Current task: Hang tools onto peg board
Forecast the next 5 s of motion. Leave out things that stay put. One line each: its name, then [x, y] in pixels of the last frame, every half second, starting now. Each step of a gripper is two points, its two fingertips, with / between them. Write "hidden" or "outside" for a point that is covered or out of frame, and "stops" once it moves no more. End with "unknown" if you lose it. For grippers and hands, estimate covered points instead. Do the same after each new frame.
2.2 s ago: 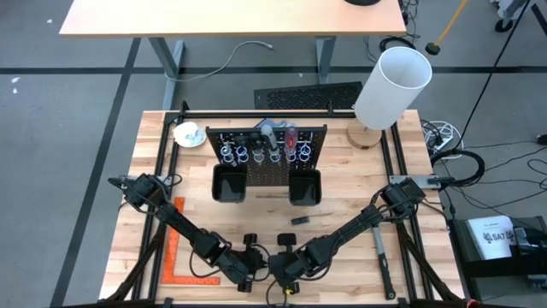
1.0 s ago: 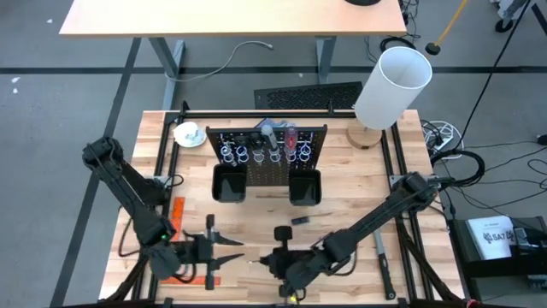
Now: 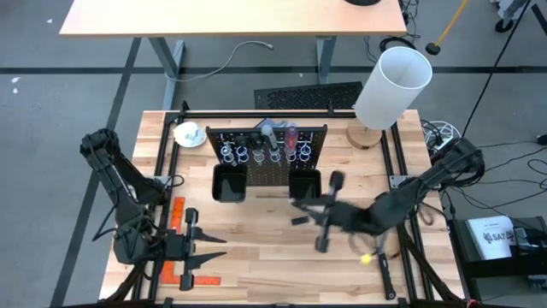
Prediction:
small screwdriver: [294, 204] [300, 177] [306, 150] [307, 141] [305, 144] stops
robot's right gripper: [292, 200]/[292, 200] [319, 164]/[319, 163] [312, 138]/[312, 138] [303, 137]/[303, 137] [298, 140]/[298, 139] [298, 143]/[299, 139] [327, 159]/[327, 154] [318, 228]/[317, 223] [308, 266]/[307, 262] [301, 270]/[300, 266] [303, 247]/[303, 239]

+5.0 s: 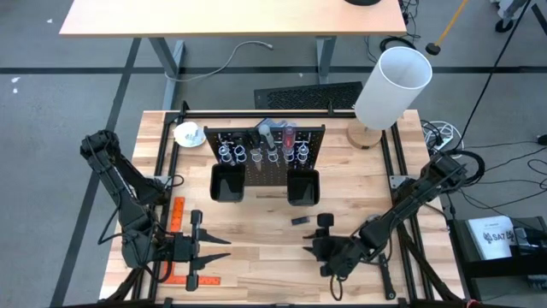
small black block: [300, 221] [300, 221] [298, 229] [297, 238] [296, 245] [296, 245] [296, 245] [296, 247] [298, 239] [313, 197] [305, 195]
robot's right gripper: [303, 247]/[303, 239] [307, 233]/[307, 222] [305, 228]/[305, 218] [304, 249]/[303, 239] [302, 248]/[300, 237] [302, 248]/[300, 238] [302, 247]/[301, 241] [303, 250]/[301, 244] [303, 241]/[302, 233] [315, 201]/[316, 194] [307, 198]/[309, 190]

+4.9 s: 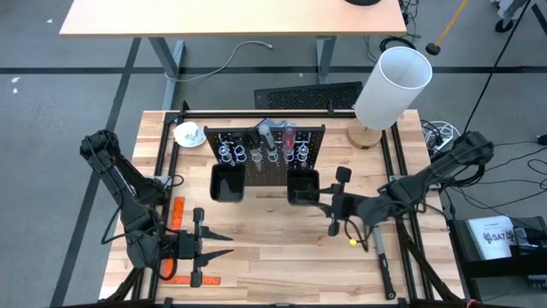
small black block: [306, 196] [301, 189] [297, 181] [297, 181] [297, 182] [300, 184] stops
robot's left gripper: [233, 241]/[233, 251] [235, 239]/[235, 249] [235, 239]/[235, 249] [235, 239]/[235, 249] [235, 239]/[235, 249] [235, 239]/[235, 249] [235, 239]/[235, 249] [235, 239]/[235, 249] [235, 239]/[235, 249] [235, 240]/[235, 243] [219, 234]/[219, 234]
robot's right gripper: [308, 199]/[309, 192] [304, 192]/[306, 185] [300, 185]/[303, 178] [300, 185]/[302, 177] [299, 185]/[303, 176] [298, 185]/[302, 176] [296, 192]/[299, 182] [292, 200]/[293, 190] [302, 208]/[303, 198] [315, 203]/[315, 203] [315, 204]/[315, 204]

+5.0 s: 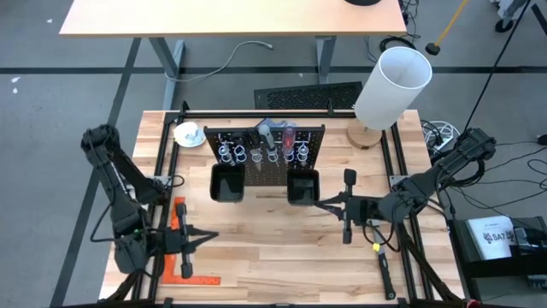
robot's left gripper: [219, 234]/[219, 234] [219, 225]/[219, 225] [220, 227]/[220, 227] [224, 219]/[224, 219] [237, 208]/[238, 210] [238, 221]/[237, 223] [239, 231]/[239, 233] [240, 233]/[239, 235] [240, 235]/[239, 237] [226, 240]/[225, 242] [210, 210]/[210, 212]
robot's right gripper: [315, 204]/[315, 204] [317, 209]/[317, 209] [340, 191]/[340, 191] [347, 187]/[347, 187] [347, 186]/[347, 186] [347, 187]/[347, 187] [347, 186]/[347, 186] [347, 186]/[347, 186] [346, 191]/[346, 191] [342, 191]/[342, 191] [337, 187]/[337, 184]

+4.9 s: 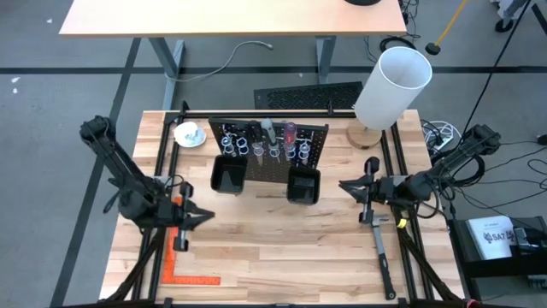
robot's left gripper: [214, 215]/[214, 217] [204, 212]/[204, 215] [210, 214]/[210, 216] [211, 205]/[211, 205] [214, 203]/[213, 204] [216, 200]/[216, 201] [221, 201]/[221, 202] [221, 200]/[220, 201] [210, 191]/[209, 192] [208, 183]/[208, 184] [213, 189]/[213, 189]
robot's right gripper: [339, 185]/[339, 183] [332, 188]/[332, 185] [331, 194]/[331, 194] [340, 194]/[340, 194] [343, 191]/[343, 191] [345, 196]/[345, 196] [351, 183]/[351, 183] [331, 188]/[331, 187] [350, 175]/[350, 175] [343, 165]/[343, 165] [319, 164]/[322, 157]

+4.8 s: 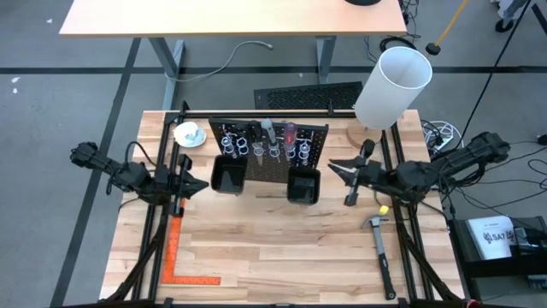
robot's left gripper: [209, 185]/[209, 185] [221, 198]/[221, 199] [224, 200]/[224, 201] stops
robot's right gripper: [328, 164]/[329, 161] [316, 160]/[320, 150] [303, 154]/[306, 144] [296, 149]/[300, 140] [297, 146]/[298, 143] [298, 144]/[298, 144] [299, 139]/[299, 139] [303, 132]/[303, 132] [306, 127]/[306, 126] [306, 126]/[307, 126] [310, 123]/[310, 122]

